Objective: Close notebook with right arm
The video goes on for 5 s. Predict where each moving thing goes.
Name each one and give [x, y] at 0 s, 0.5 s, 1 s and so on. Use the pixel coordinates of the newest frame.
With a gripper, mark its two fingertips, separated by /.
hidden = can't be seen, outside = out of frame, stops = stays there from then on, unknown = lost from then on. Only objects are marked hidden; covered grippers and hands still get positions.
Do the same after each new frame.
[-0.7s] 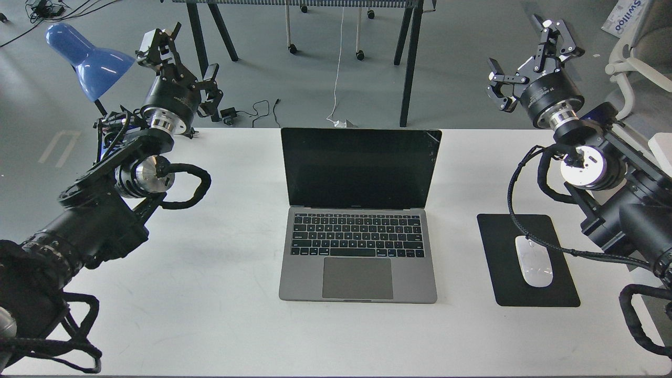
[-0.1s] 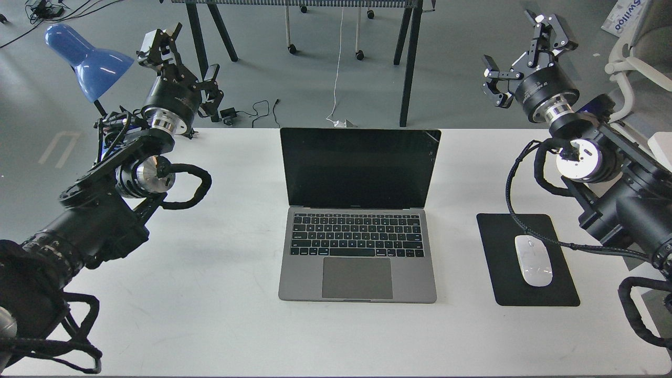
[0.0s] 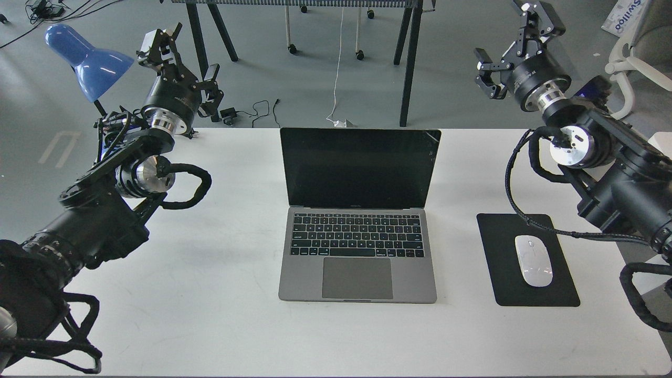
robot's right gripper: outside/[474, 46] [425, 22]/[439, 61] [418, 56]/[435, 90] [401, 58]/[416, 93] [390, 60]/[404, 96] [385, 63]/[400, 99] [384, 73]/[401, 107] [379, 75]/[396, 109] [380, 62]/[392, 100] [379, 74]/[395, 110] [371, 95]/[390, 127]

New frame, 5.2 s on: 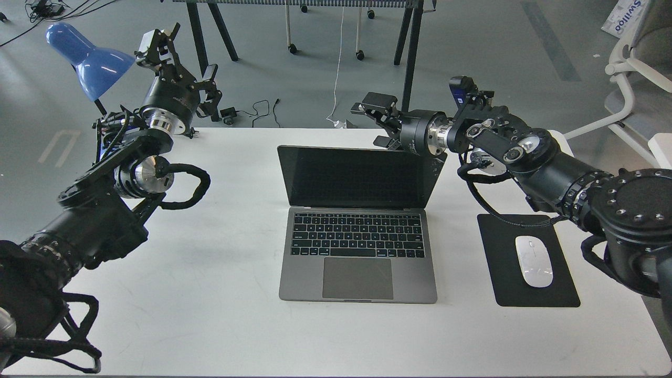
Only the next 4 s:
grey laptop: [359, 224] [358, 250] stops
robot's right gripper: [356, 110]/[376, 141] [327, 167]/[352, 193] [328, 183]/[354, 207] [336, 217]/[363, 236] [340, 224]/[367, 243] [318, 141]/[344, 165] [382, 27]/[397, 66] outside/[418, 45] outside/[439, 46]

